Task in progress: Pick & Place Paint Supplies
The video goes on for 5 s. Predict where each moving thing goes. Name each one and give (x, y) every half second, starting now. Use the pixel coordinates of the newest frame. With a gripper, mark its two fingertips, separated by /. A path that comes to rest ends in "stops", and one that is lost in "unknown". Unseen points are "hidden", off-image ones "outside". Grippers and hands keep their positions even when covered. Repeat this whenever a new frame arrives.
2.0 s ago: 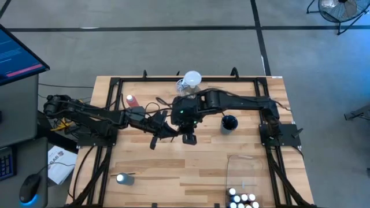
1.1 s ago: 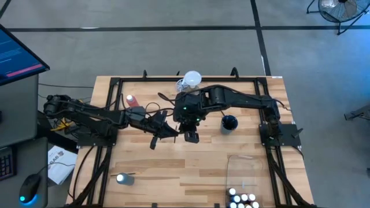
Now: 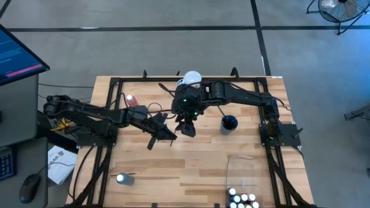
short paintbrush: (173, 138) (173, 138) (173, 138) (173, 138) (173, 138) (173, 138) (178, 136) (186, 132) hidden hidden hidden
robot's left gripper: (176, 139)/(176, 139) (176, 138)/(176, 138) (176, 138)/(176, 139) (176, 138)/(176, 138) (176, 138)/(176, 138) (176, 138)/(176, 138) (177, 137)/(176, 139) (179, 131)/(176, 142) stops
robot's right gripper: (176, 129)/(176, 122) (176, 131)/(176, 124) (176, 134)/(176, 125) (175, 133)/(175, 126) (175, 132)/(175, 130) (176, 132)/(176, 132) (180, 133)/(180, 133) (198, 120)/(198, 120) (213, 122)/(213, 122) (234, 119)/(234, 119) (234, 117)/(234, 117)

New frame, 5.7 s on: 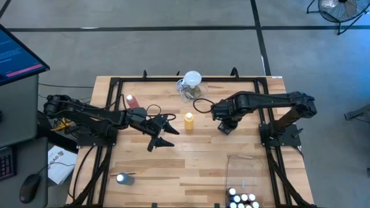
robot's left gripper: (179, 135)/(175, 145) (179, 135)/(175, 145) (179, 135)/(175, 145) (179, 135)/(175, 145) (179, 135)/(175, 145) (179, 135)/(175, 145) (165, 151)/(156, 160) (169, 135)/(166, 144) (171, 108)/(171, 117) (169, 113)/(168, 123) (166, 131)/(162, 140)
robot's right gripper: (231, 118)/(231, 118) (229, 121)/(230, 119) (227, 124)/(232, 116) (230, 123)/(234, 116) (232, 120)/(232, 120) (228, 109)/(228, 109) (213, 97)/(213, 97) (214, 95)/(214, 95) (215, 92)/(215, 92) (204, 117)/(204, 117) (201, 147)/(201, 147)

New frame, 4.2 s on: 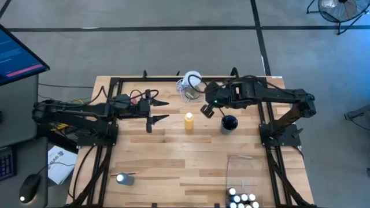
robot's left gripper: (170, 106)/(170, 115) (168, 119)/(166, 129) (164, 136)/(159, 146) (162, 140)/(157, 150) stops
robot's right gripper: (208, 94)/(208, 94) (203, 134)/(203, 134) (208, 136)/(208, 136) (208, 132)/(208, 132) (219, 139)/(219, 139) (227, 129)/(227, 129) (228, 135)/(230, 127) (224, 131)/(226, 123) (213, 134)/(215, 129) (203, 115)/(204, 113) (219, 92)/(221, 91)

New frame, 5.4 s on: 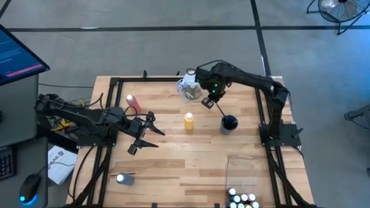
robot's right gripper: (216, 100)/(217, 99) (222, 107)/(224, 106) (221, 106)/(223, 105) (217, 112)/(222, 109) (217, 111)/(224, 109) (217, 111)/(223, 109) (220, 114)/(226, 112) (221, 115)/(225, 113) (221, 118)/(225, 117) stops

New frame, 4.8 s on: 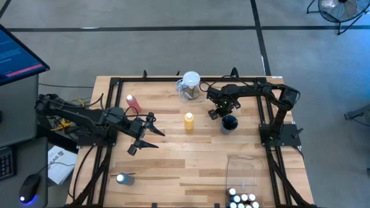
long black paintbrush: (220, 113) (219, 113) (214, 110) (214, 110) (214, 110) (214, 110) (210, 109) (206, 107) (201, 106) (198, 104) (197, 102)
robot's left gripper: (164, 138)/(159, 147) (164, 138)/(159, 147) (164, 138)/(159, 147) (164, 138)/(159, 147) (164, 137)/(160, 146) (164, 137)/(160, 146) (165, 136)/(160, 146) (165, 136)/(160, 146) (169, 114)/(169, 123) (181, 97)/(181, 101) (192, 97)/(192, 100)
robot's right gripper: (222, 117)/(223, 117) (223, 116)/(223, 116) (218, 115)/(218, 115) (218, 115)/(218, 115) (218, 114)/(218, 114) (217, 113)/(217, 113) (213, 112)/(213, 112) (208, 109)/(208, 109) (204, 109)/(204, 109) (201, 106)/(201, 106) (199, 105)/(199, 105)

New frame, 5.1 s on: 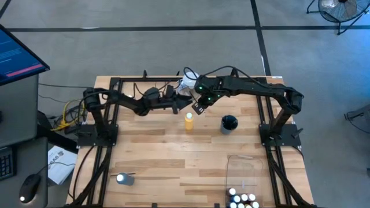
robot's left gripper: (192, 97)/(193, 101) (191, 95)/(192, 99) (192, 94)/(194, 98) (193, 99)/(193, 99) (194, 102)/(194, 102) (195, 108)/(195, 108) (182, 104)/(182, 104) (175, 110)/(175, 110) (172, 109)/(172, 109) stops
robot's right gripper: (199, 105)/(199, 105) (198, 105)/(198, 105) (197, 105)/(197, 105) (196, 104)/(196, 104) (196, 104)/(196, 104) (191, 101)/(191, 101) (185, 100)/(185, 100) (179, 116)/(179, 116) (182, 115)/(182, 115) (180, 114)/(180, 114) (186, 111)/(186, 111)

